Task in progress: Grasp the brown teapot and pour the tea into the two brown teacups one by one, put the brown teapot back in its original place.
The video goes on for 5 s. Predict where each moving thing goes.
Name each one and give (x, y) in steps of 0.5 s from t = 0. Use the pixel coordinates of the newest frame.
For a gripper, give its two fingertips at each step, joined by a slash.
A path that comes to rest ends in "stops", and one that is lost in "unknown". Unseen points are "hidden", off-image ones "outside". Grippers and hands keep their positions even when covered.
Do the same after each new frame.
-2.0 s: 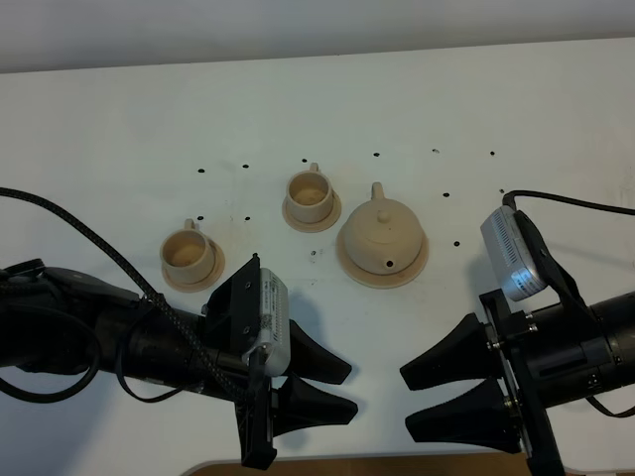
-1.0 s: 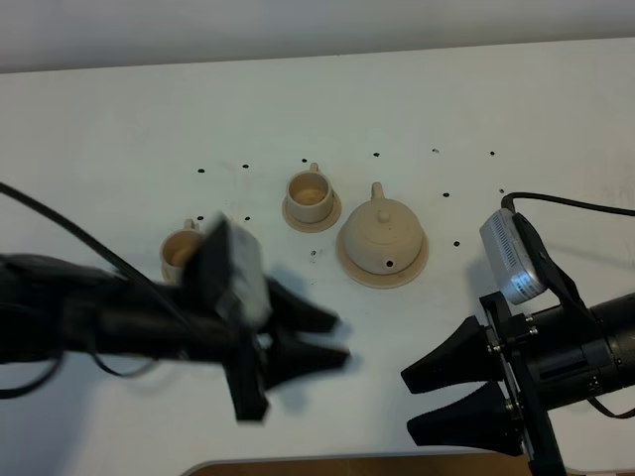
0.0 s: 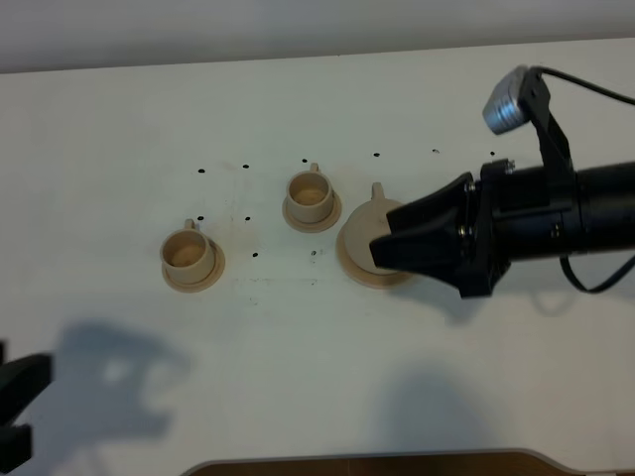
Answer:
right gripper: (371, 250)/(387, 217) (361, 184)/(382, 155) (358, 162)/(379, 132) (356, 150)/(379, 121) (354, 136)/(373, 113) (348, 108)/(352, 93) (343, 128)/(371, 117) (363, 165)/(407, 150) (373, 178)/(417, 162) (372, 182)/(416, 166) (379, 186)/(423, 170)

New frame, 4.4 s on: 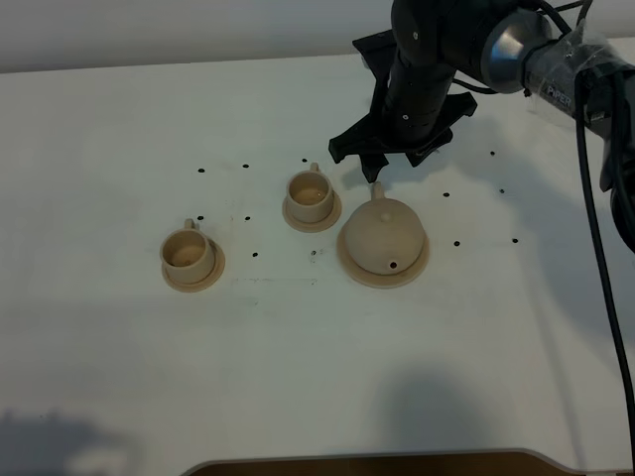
right gripper: (371, 181)/(415, 166) (378, 186)/(421, 169) (384, 190)/(428, 173) (392, 191)/(436, 175) (399, 191)/(443, 177) (422, 206)/(471, 192) (429, 210)/(478, 197) (443, 210)/(490, 190) (458, 210)/(502, 184) (465, 214)/(507, 185) (454, 229)/(495, 203)

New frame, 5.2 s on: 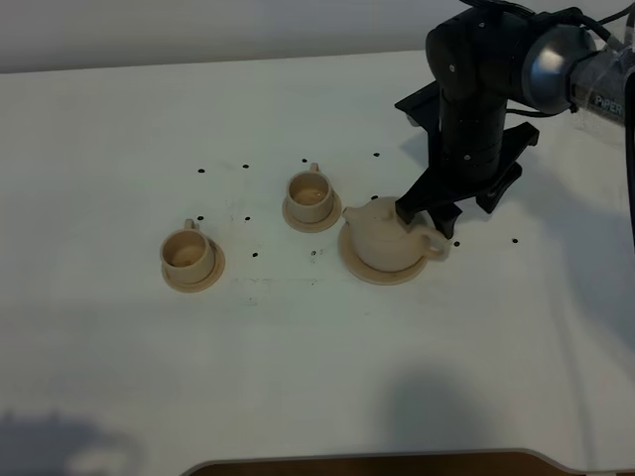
brown teapot: (391, 234) (391, 236) (391, 238) (391, 239) (391, 239) (391, 239) (391, 239) (391, 238) (391, 236) (390, 233) (389, 220)
right gripper: (449, 237)/(489, 211) (447, 243)/(489, 217) (446, 248)/(489, 223) (447, 246)/(490, 220) (438, 255)/(474, 229) (428, 263)/(459, 238) (420, 272)/(446, 246) (426, 270)/(443, 254) (428, 266)/(439, 257) (425, 259)/(436, 250) (426, 242)/(436, 234)

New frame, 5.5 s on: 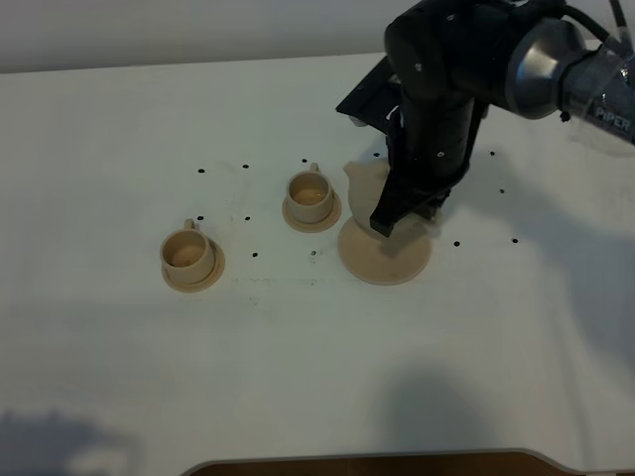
brown teapot: (389, 200) (372, 188) (367, 183) (360, 173) hidden hidden hidden hidden (353, 145) stops
right gripper: (428, 220)/(438, 212) (413, 203)/(423, 195) (410, 193)/(420, 185) (404, 172)/(413, 164) (400, 155)/(409, 148) (396, 141)/(405, 135) (392, 131)/(401, 126) (387, 122)/(397, 120) (384, 112)/(394, 115) (382, 109)/(392, 113) (380, 107)/(390, 111)

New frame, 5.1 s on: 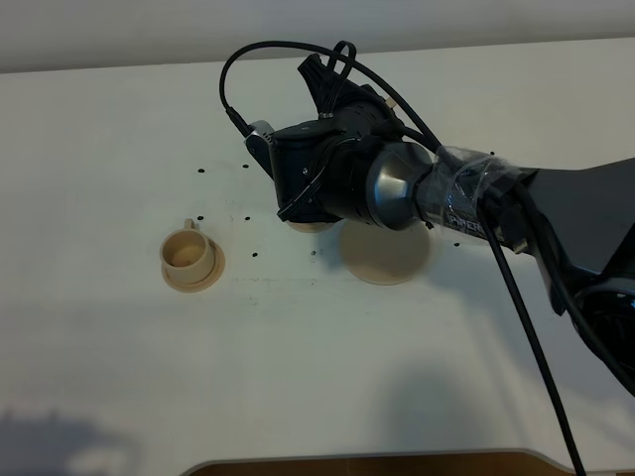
brown teapot: (348, 145) hidden hidden hidden hidden (341, 230) (287, 226) (235, 222) (237, 215) (238, 208) (238, 203)
right gripper: (380, 106)/(390, 111) (380, 127)/(390, 128) (379, 149)/(389, 144) (379, 176)/(389, 169) (379, 212)/(389, 205) (380, 252)/(390, 244) (328, 234)/(337, 227) (278, 217)/(287, 210) (276, 202)/(285, 198) (273, 188)/(282, 187) (270, 177)/(279, 178)

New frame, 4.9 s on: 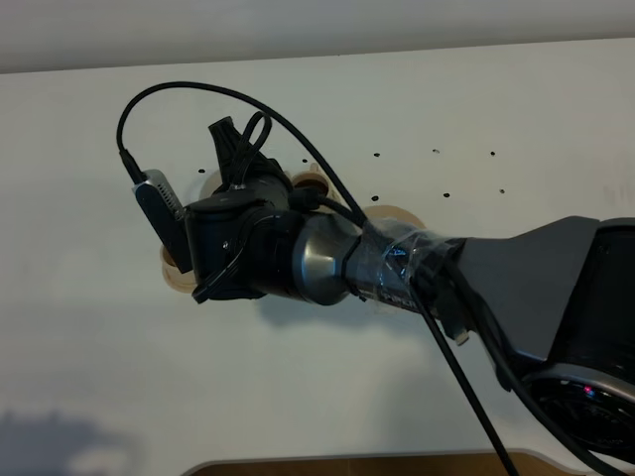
brown teapot: (239, 203) (234, 201) (226, 195) (224, 191) (221, 187) (216, 185) (212, 183) (203, 179) (192, 180) (190, 178) (188, 176)
right gripper: (272, 178)/(281, 178) (264, 173)/(273, 178) (253, 164)/(263, 171) (249, 154)/(259, 162) (242, 147)/(253, 154) (234, 144)/(246, 151) (226, 142)/(238, 148) (211, 135)/(225, 140) (196, 136)/(210, 141) (194, 133)/(207, 137) (192, 130)/(205, 134)

